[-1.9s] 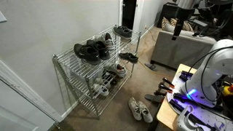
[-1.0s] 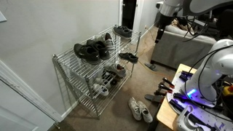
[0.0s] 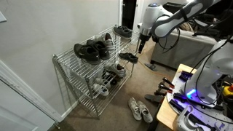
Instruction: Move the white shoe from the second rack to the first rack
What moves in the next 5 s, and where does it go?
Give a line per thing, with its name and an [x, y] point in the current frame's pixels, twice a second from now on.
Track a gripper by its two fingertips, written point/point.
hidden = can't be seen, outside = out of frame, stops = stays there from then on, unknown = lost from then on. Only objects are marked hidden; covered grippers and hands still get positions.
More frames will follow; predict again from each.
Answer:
gripper: [142, 47]/[140, 53] [138, 50]/[135, 55] [134, 48]/[131, 53] [134, 48]/[131, 53] [134, 53]/[131, 58] [129, 59]/[126, 64] [124, 62]/[120, 67] [123, 62]/[119, 67] [124, 63]/[121, 68] [129, 63]/[125, 68] [126, 64]/[122, 69]

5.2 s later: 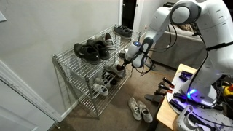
white-grey sneaker: [115, 70] [115, 70] [116, 70] [116, 70] [116, 69] [117, 69] [119, 68] [121, 69] [126, 67] [133, 64] [138, 60]
gripper: [125, 65]/[121, 70] [124, 67]/[120, 71] [121, 68]/[120, 69] [121, 68]/[121, 69] [122, 68]/[121, 68] [122, 68]/[122, 68] [123, 67]/[123, 68] [125, 67]/[125, 68] [131, 65]/[131, 66] [138, 60]/[137, 61] [142, 56]/[142, 56]

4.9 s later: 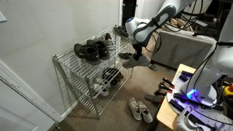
white-grey sneaker: [137, 61] [141, 56] [140, 49] [134, 43] [127, 40] [123, 39] [120, 38] [118, 39] stops
gripper: [141, 57]/[141, 58] [145, 51]/[145, 52] [148, 43]/[147, 44] [141, 38]/[140, 38] [133, 38]/[132, 38] [129, 37]/[128, 38] [125, 37]/[124, 38] [121, 39]/[120, 39] [119, 39]/[119, 39] [119, 39]/[118, 39] [119, 39]/[116, 40]

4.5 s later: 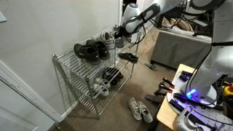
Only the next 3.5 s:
gripper: [119, 39]/[118, 39] [119, 39]/[116, 40] [119, 39]/[116, 40] [121, 38]/[115, 41] [123, 36]/[116, 39] [126, 34]/[120, 38] [127, 36]/[122, 40] [128, 36]/[123, 41]

